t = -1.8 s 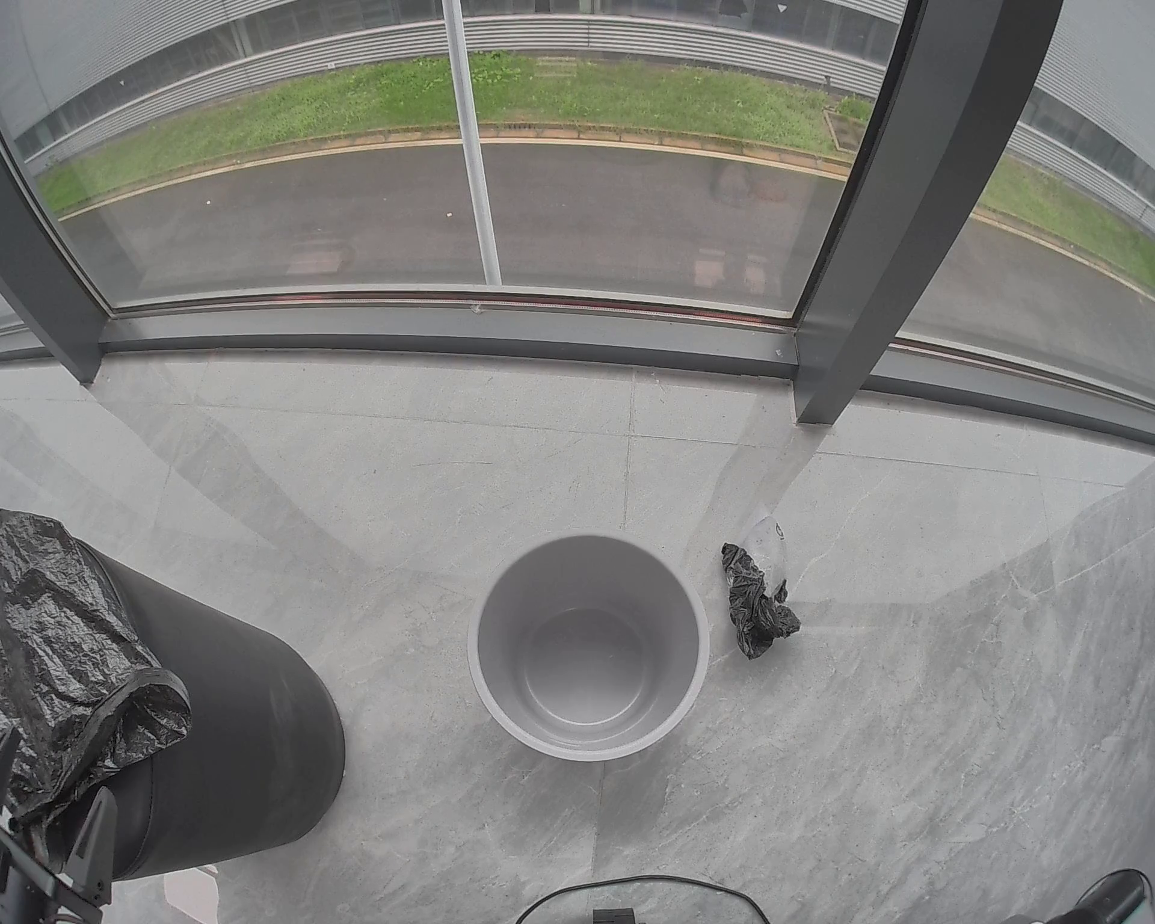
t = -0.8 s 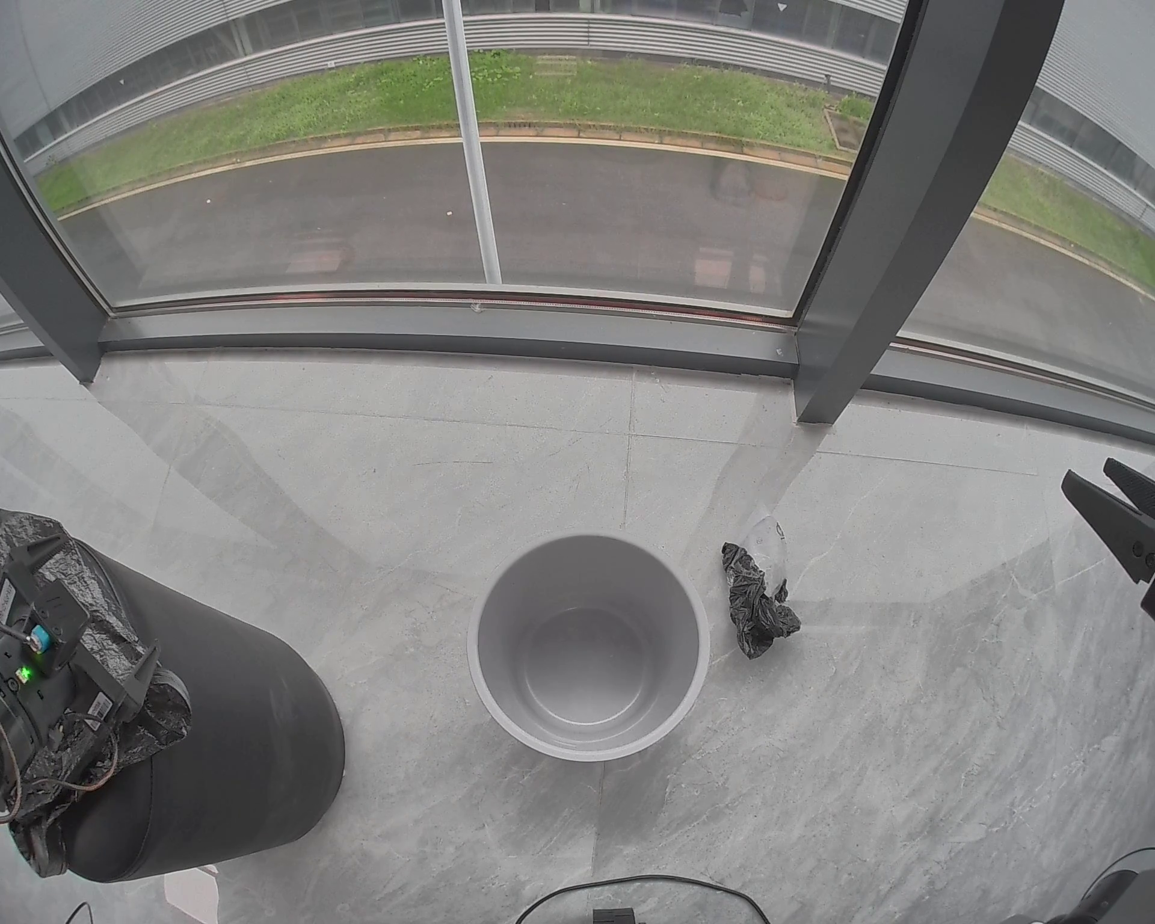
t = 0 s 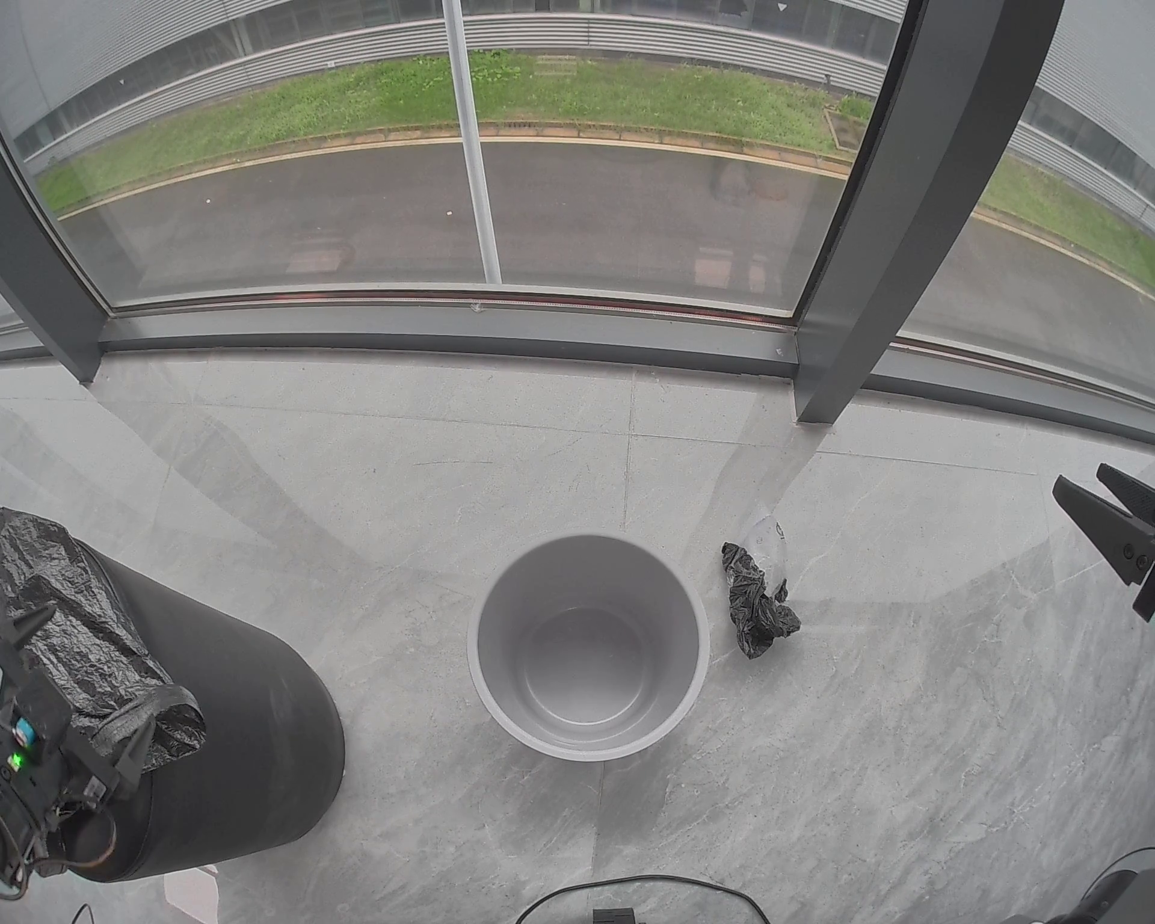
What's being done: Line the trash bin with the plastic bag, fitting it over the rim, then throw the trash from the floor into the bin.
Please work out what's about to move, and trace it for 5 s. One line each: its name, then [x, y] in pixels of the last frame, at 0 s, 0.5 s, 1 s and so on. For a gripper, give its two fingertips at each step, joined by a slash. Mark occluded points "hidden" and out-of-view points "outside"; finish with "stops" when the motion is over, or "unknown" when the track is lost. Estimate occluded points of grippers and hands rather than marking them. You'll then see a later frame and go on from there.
black plastic bag: [79, 671] [79, 671] [79, 671] [79, 671] [78, 671] [73, 664] [100, 620] [213, 592] [401, 489] [492, 397] [491, 372]
robot's left gripper: [60, 616]/[151, 717] [58, 664]/[150, 766] [68, 616]/[157, 715] [91, 615]/[173, 711] [92, 589]/[173, 678] [126, 605]/[134, 612] [178, 525]/[183, 526] [320, 435]/[325, 432] [414, 351]/[420, 346] [515, 215]/[519, 204] [523, 192]/[527, 180]
robot's right gripper: [1065, 483]/[1104, 471] [1055, 493]/[1096, 480] [1051, 496]/[1093, 484] [1044, 500]/[1087, 488] [1041, 502]/[1085, 490] [1040, 504]/[1084, 491] [1033, 519]/[1078, 504] [1000, 573]/[1047, 542] [922, 564]/[980, 524] [725, 495]/[817, 469] [572, 590]/[679, 550]

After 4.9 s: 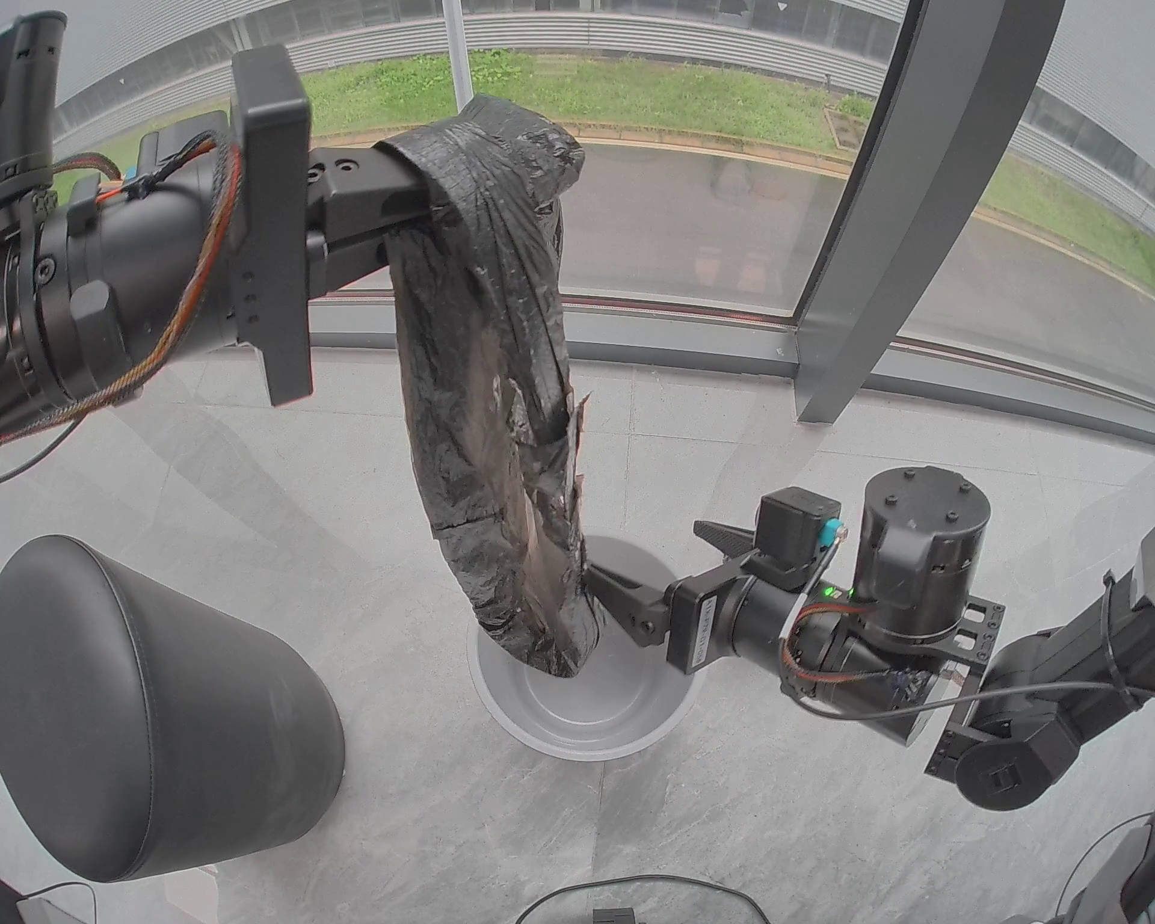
black plastic bag: [493, 370] [490, 369] [493, 357] [490, 354] [482, 362] [482, 377] [498, 425] [526, 539] [567, 602] [615, 627] [602, 666]
robot's left gripper: [524, 193]/[528, 181] [516, 188]/[519, 176] [525, 202]/[529, 191] [524, 194]/[527, 182] [514, 220]/[517, 207] [510, 225]/[513, 212] [502, 266]/[505, 253] [476, 438]/[480, 430] [452, 559]/[456, 555] [435, 704]/[440, 704] [438, 762]/[443, 761]
robot's right gripper: [591, 564]/[698, 528] [565, 659]/[669, 614] [528, 739]/[634, 679] [558, 645]/[666, 605] [560, 626]/[670, 588] [571, 618]/[659, 587] [626, 630]/[631, 628] [683, 685]/[687, 682] [714, 590]/[719, 588] [764, 551]/[768, 551] [746, 588]/[750, 588]

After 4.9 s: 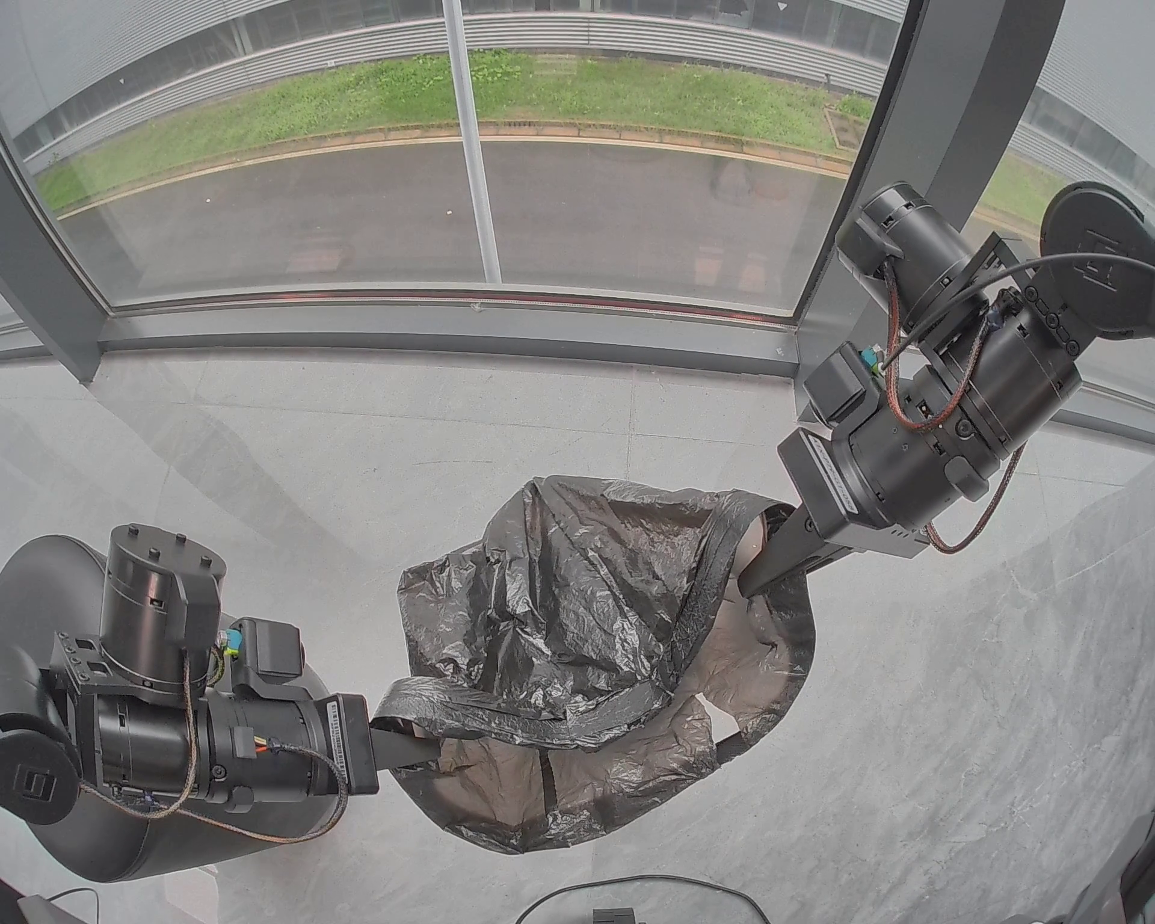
black plastic bag: [599, 659] [623, 716] [650, 729] [623, 716] [609, 697] [595, 677] [590, 679] [588, 685] stops
robot's left gripper: [435, 754]/[440, 753] [458, 810]/[463, 809] [473, 795]/[477, 794] [494, 773]/[499, 771] [497, 745]/[501, 743] [498, 688]/[502, 685] [488, 653]/[491, 650] [494, 672]/[497, 669] [498, 678]/[501, 675] [497, 678]/[500, 675] [498, 689]/[502, 687]
robot's right gripper: [746, 587]/[750, 587] [785, 633]/[790, 633] [815, 645]/[819, 645] [739, 653]/[744, 654] [703, 631]/[707, 632] [676, 609]/[679, 609] [678, 598]/[681, 599] [674, 631]/[678, 631] [674, 657]/[698, 660] [680, 631]/[762, 630] [677, 671]/[767, 624]

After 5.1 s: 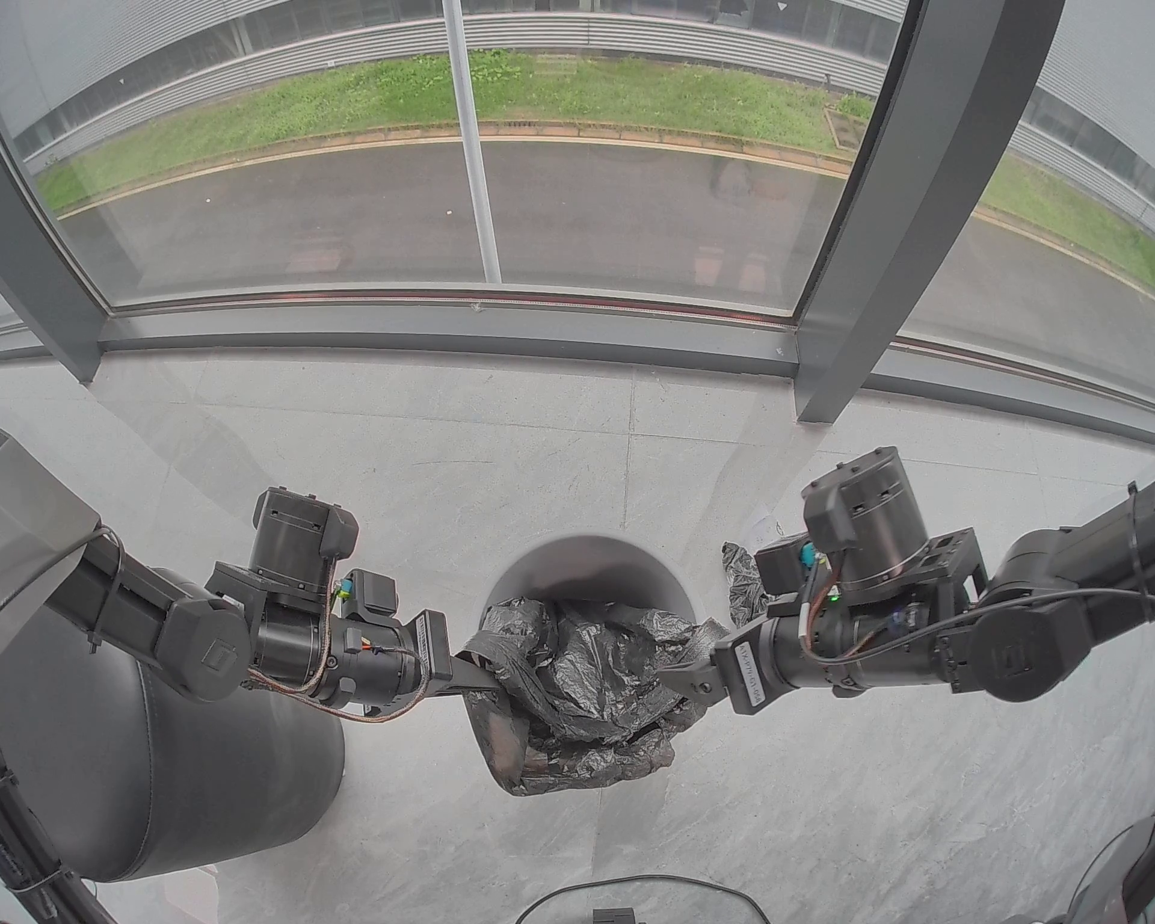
black plastic bag: [585, 693] [585, 693] [585, 693] [585, 692] [585, 689] [592, 664] [599, 639] [598, 636] stops
robot's left gripper: [497, 688]/[501, 686] [496, 683]/[500, 680] [496, 681]/[500, 679] [495, 681]/[499, 679] [494, 680]/[498, 678] [488, 644]/[491, 643] [474, 638]/[478, 636] [462, 617]/[466, 615] [468, 642]/[475, 640] [433, 611]/[528, 616] [421, 624]/[514, 636]
robot's right gripper: [666, 672]/[756, 622] [602, 719]/[690, 652] [563, 751]/[647, 680] [560, 725]/[618, 679] [602, 678]/[606, 675] [614, 564]/[618, 561] [619, 513]/[623, 510] [608, 500]/[612, 498] stops

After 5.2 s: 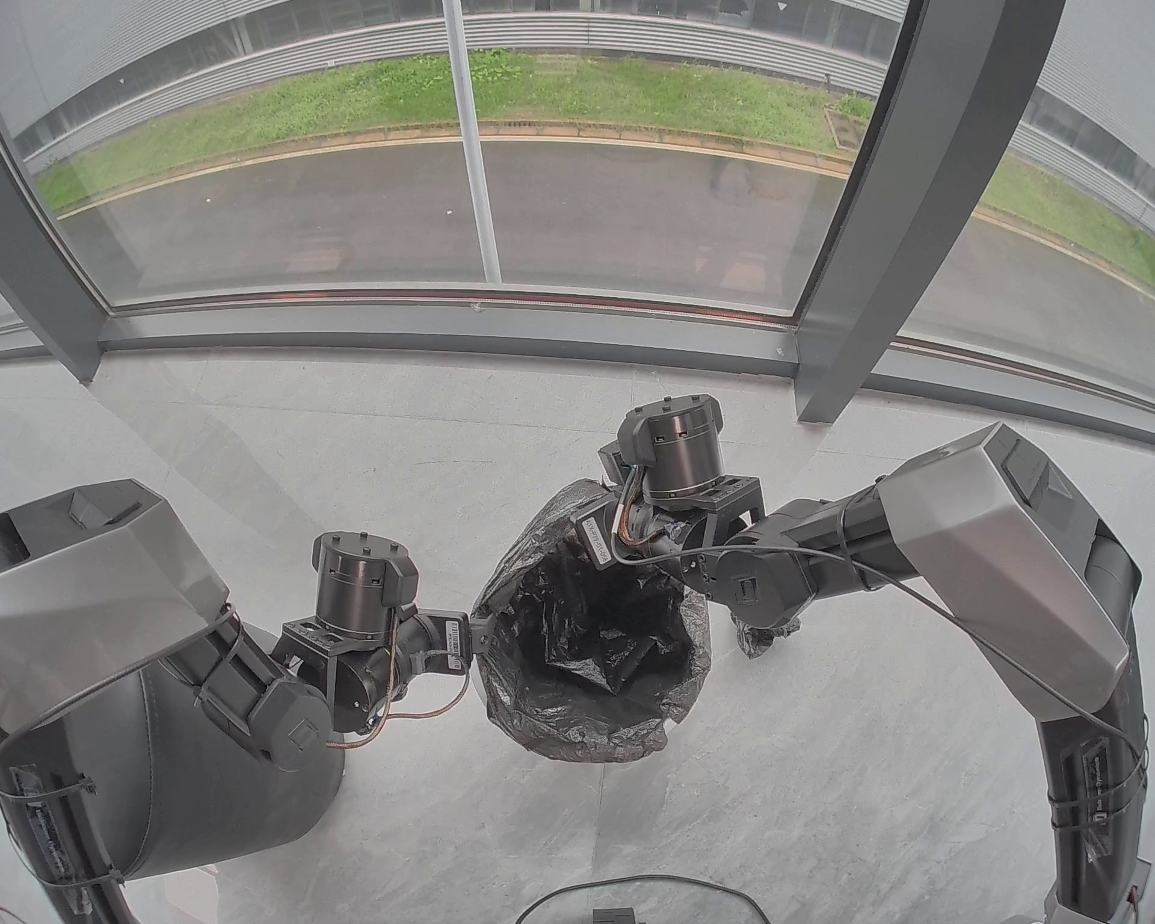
robot's left gripper: [400, 610]/[491, 618] [384, 599]/[472, 601] [377, 597]/[464, 598] [378, 590]/[465, 586] [367, 592]/[452, 586] [370, 600]/[454, 595] [383, 600]/[465, 591] [383, 602]/[465, 593] [379, 602]/[460, 590] [370, 607]/[447, 588] [392, 631]/[467, 600]
robot's right gripper: [604, 495]/[608, 493] [604, 481]/[608, 479] [607, 484]/[611, 482] [605, 486]/[609, 484] [610, 486]/[614, 484] [614, 490]/[618, 489] [611, 484]/[614, 482] [574, 498]/[649, 462] [584, 489]/[666, 452] [605, 493]/[685, 461] [610, 473]/[694, 443]

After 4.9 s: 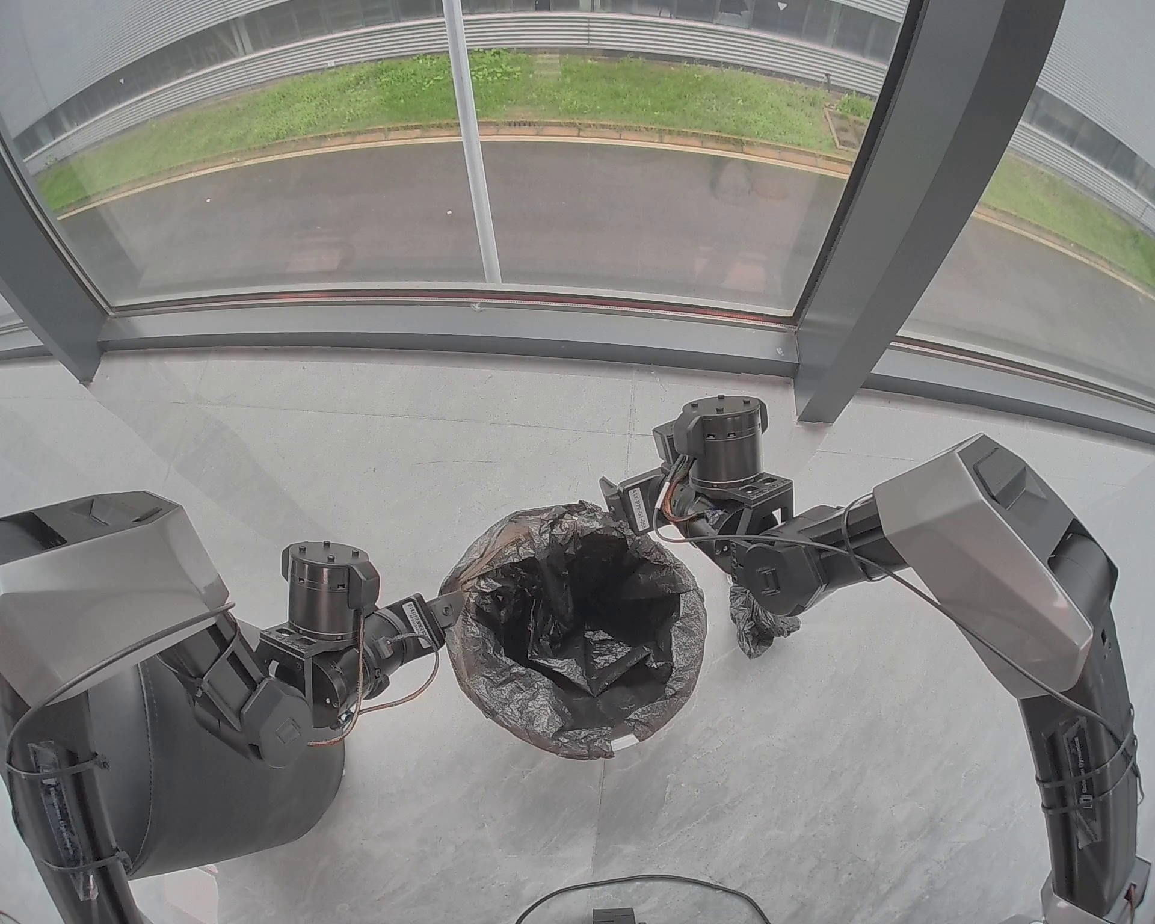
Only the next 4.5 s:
robot's left gripper: [387, 631]/[461, 601] [435, 655]/[518, 630] [445, 673]/[529, 651] [445, 674]/[529, 652] [445, 673]/[529, 651] [444, 673]/[528, 651] [442, 670]/[526, 648] [425, 664]/[511, 643] [417, 664]/[501, 645] [407, 668]/[491, 652]
robot's right gripper: [609, 481]/[690, 450] [570, 499]/[661, 469] [510, 561]/[602, 527] [543, 524]/[631, 493] [550, 550]/[635, 517] [556, 569]/[640, 535] [569, 553]/[660, 519] [658, 557]/[748, 541] [733, 530]/[809, 531] [751, 517]/[819, 527]

